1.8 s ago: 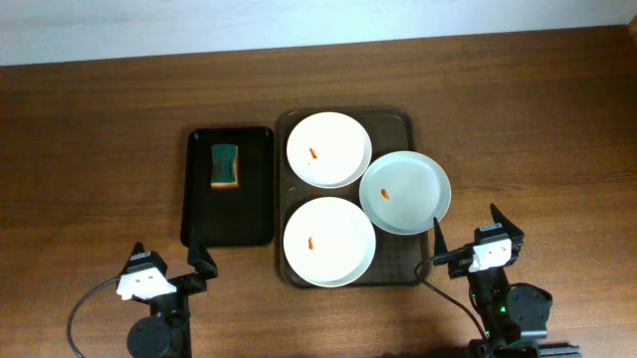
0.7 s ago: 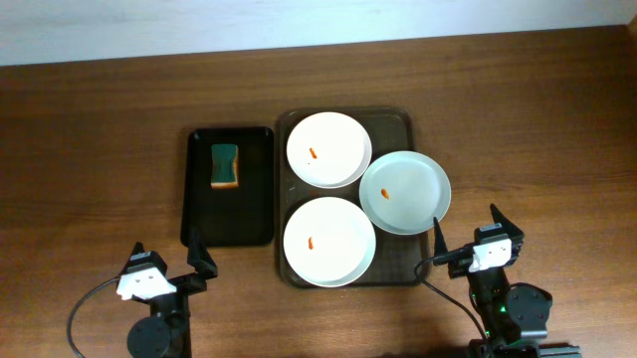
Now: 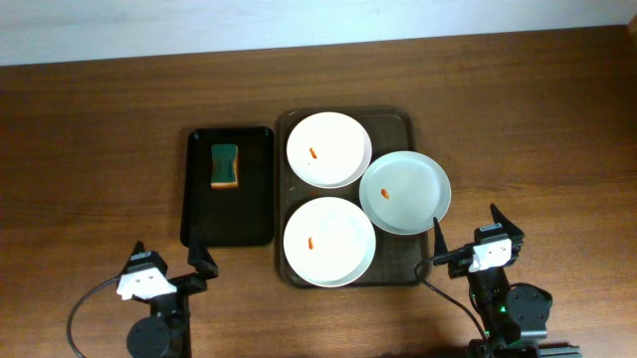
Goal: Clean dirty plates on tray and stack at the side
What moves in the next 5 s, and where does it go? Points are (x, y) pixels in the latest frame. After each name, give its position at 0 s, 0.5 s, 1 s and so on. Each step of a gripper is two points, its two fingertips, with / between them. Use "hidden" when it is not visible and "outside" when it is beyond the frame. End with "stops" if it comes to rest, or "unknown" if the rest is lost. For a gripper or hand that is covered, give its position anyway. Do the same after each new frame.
green and orange sponge: (225, 166) (225, 166) (225, 166) (225, 166) (226, 168) (227, 179) (228, 188) (229, 193) (233, 201) (234, 194) (249, 185)
robot's left gripper: (142, 243)/(193, 229) (144, 236)/(195, 226) (145, 205)/(202, 204) (195, 185)/(242, 176) (217, 168)/(232, 166) (212, 172)/(236, 168) (227, 175)/(231, 175) (232, 199)/(232, 199) (238, 195)/(238, 195) (236, 176)/(236, 176) (242, 175)/(242, 175)
robot's right gripper: (437, 219)/(490, 207) (432, 219)/(484, 203) (424, 219)/(473, 195) (408, 187)/(445, 180) (386, 171)/(413, 162) (385, 171)/(412, 163) (385, 171)/(412, 163) (385, 172)/(413, 163) (387, 187)/(411, 182) (378, 245)/(388, 242) (377, 238)/(390, 234)

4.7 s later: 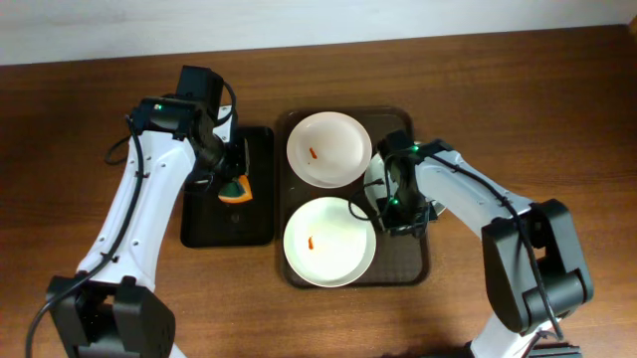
green and orange sponge: (235, 187) (259, 184) (283, 181) (329, 223) (304, 215) (259, 199) (226, 206) stops
cream white plate: (329, 242) (336, 234) (343, 227) (344, 226) (344, 226) (341, 219) (332, 203) (235, 145) (236, 142) (280, 138) (495, 135)
pale blue plate: (409, 185) (411, 179) (413, 173) stops
robot's left gripper: (237, 174)/(237, 174) (259, 173)/(259, 173) (287, 166)/(287, 166) (348, 219)/(348, 219) (304, 216)/(304, 216) (239, 166)/(239, 166) (188, 198)/(233, 187) (118, 171)/(169, 150) stops
robot's right gripper: (392, 233)/(399, 231) (368, 230)/(379, 227) (386, 231)/(386, 231) (387, 230)/(387, 230) (383, 230)/(384, 230) (387, 230)/(388, 230) (376, 195)/(376, 195) (277, 123)/(277, 123) (266, 130)/(267, 130) (290, 141)/(291, 140) (545, 146)/(546, 146)

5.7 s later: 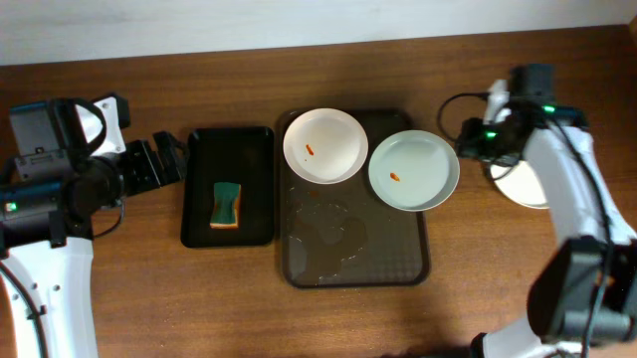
green and orange sponge: (226, 206) (226, 206) (226, 206) (226, 206) (226, 191) (228, 196) (281, 199) (346, 201) (340, 218) (274, 201) (216, 195)
pale blue plate: (414, 170) (411, 178) (392, 196) (364, 219) (364, 219) (364, 219) (363, 216) stops
robot's left gripper: (133, 166)/(185, 149) (134, 164)/(186, 148) (135, 164)/(187, 148) (194, 192)/(227, 187) (217, 187)/(229, 186) (229, 191)/(231, 191) (254, 165)/(254, 165) (352, 192)/(352, 192) (345, 218)/(345, 218) (282, 188)/(282, 188) (207, 194)/(222, 191)
robot's right gripper: (455, 148)/(478, 152) (453, 170)/(454, 170) (404, 214)/(416, 215) (396, 200)/(405, 199) (397, 197)/(407, 195) (397, 200)/(409, 198) (403, 217)/(411, 217) (402, 215)/(402, 215) stops

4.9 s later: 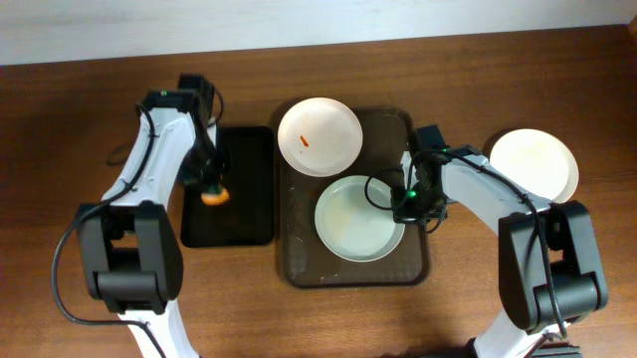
green and orange sponge: (214, 191) (220, 205) stops
pale blue plate: (359, 218) (347, 195) (236, 154) (229, 148) (292, 136) (485, 152) (546, 161) (541, 164) (536, 166) stops
pinkish white plate: (320, 137) (320, 137) (320, 137) (320, 137) (320, 137) (320, 137) (328, 153) (340, 175) (351, 197) (357, 197) (360, 189)
robot's left gripper: (215, 184)/(217, 183) (145, 161)/(191, 146) (91, 177)/(153, 154) (85, 180)/(148, 156) (85, 178)/(149, 154) (116, 160)/(171, 139) (117, 160)/(172, 139) (119, 164)/(174, 145) (121, 166)/(176, 146) (159, 165)/(214, 155) (197, 190)/(238, 185)
robot's right gripper: (401, 221)/(401, 221) (401, 172)/(401, 172) (272, 130)/(272, 130) (256, 135)/(256, 135) (295, 137)/(295, 137) (551, 154)/(551, 154) (517, 149)/(533, 164) (360, 143)/(374, 139) (383, 175)/(399, 173) (389, 186)/(389, 186) (401, 178)/(401, 178)

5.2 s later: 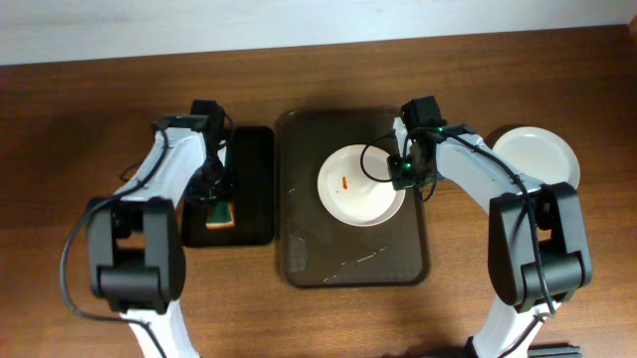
green and orange sponge: (220, 205) (223, 208) (229, 200) (249, 186) (291, 182) (332, 178) (346, 176) (323, 176) (230, 176) stops
pinkish white plate: (361, 185) (362, 187) (362, 188) (362, 186) (361, 182) (360, 178) (357, 176) (355, 180) (361, 184) (355, 182) (284, 158)
robot's left gripper: (217, 203)/(229, 202) (210, 191)/(239, 187) (225, 204)/(233, 203) (234, 192)/(235, 192) (267, 149)/(267, 149) (336, 161)/(336, 161) (357, 177)/(357, 177) (308, 169)/(308, 169) (222, 149)/(222, 149) (196, 150)/(224, 145) (119, 145)/(165, 131)
robot's right gripper: (401, 179)/(401, 179) (401, 180)/(402, 180) (401, 181)/(402, 181) (401, 181)/(402, 181) (398, 182)/(406, 181) (401, 178)/(401, 178) (401, 178)/(401, 178) (393, 185)/(394, 185) (394, 188)/(405, 187) (394, 183)/(394, 183) (318, 128)/(319, 128)

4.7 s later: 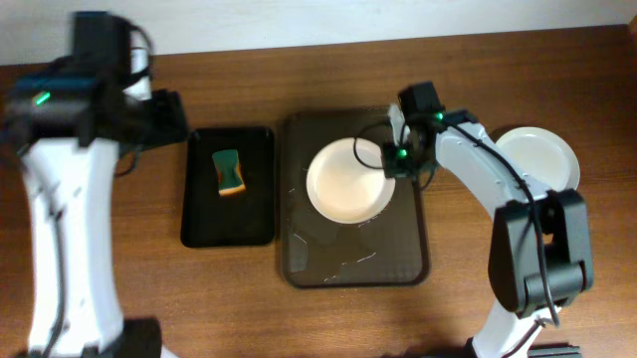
pinkish white plate: (350, 180) (257, 149) (235, 145) (235, 155) (278, 151) (367, 147) (366, 149) (362, 155) (291, 157) (251, 159) (449, 145)
robot's left gripper: (137, 136)/(180, 124) (120, 148)/(162, 135) (74, 160)/(122, 141) (74, 161)/(122, 141) (73, 160)/(122, 139) (71, 154)/(121, 133) (70, 154)/(122, 132) (71, 154)/(123, 132) (71, 154)/(123, 132) (72, 157)/(124, 135) (79, 150)/(133, 129)
robot's right gripper: (387, 165)/(388, 165) (287, 120)/(287, 119) (262, 125)/(262, 125) (246, 135)/(247, 134) (293, 136)/(293, 136) (488, 127)/(489, 128) (390, 167)/(408, 173) (397, 172)/(397, 172) (391, 115)/(392, 115) (293, 137)/(293, 137) (526, 146)/(527, 147)

